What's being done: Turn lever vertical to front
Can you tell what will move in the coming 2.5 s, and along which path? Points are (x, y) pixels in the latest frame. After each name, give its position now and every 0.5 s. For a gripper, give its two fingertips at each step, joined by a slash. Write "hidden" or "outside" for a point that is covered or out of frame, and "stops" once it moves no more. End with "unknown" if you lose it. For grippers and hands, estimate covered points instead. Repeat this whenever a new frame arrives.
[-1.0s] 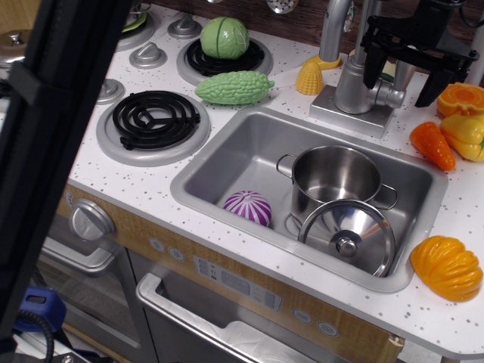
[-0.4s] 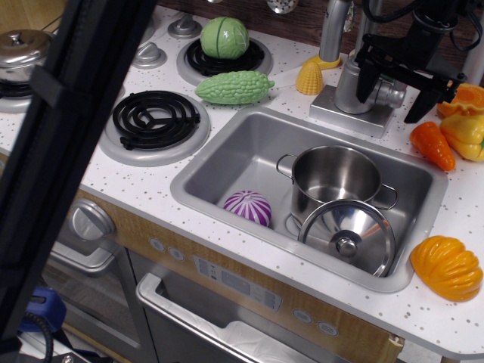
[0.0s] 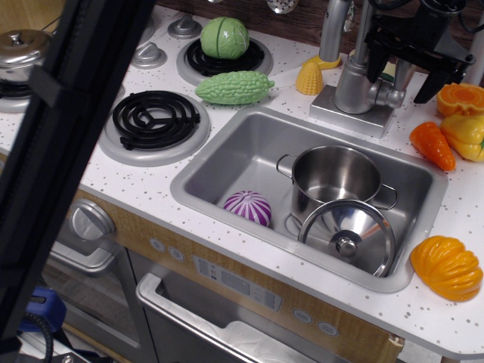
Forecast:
black gripper: (372, 82)/(417, 103) (375, 75)/(419, 95) (385, 65)/(419, 79) (392, 67)/(417, 75) (389, 77)/(413, 84) (386, 85)/(410, 91)

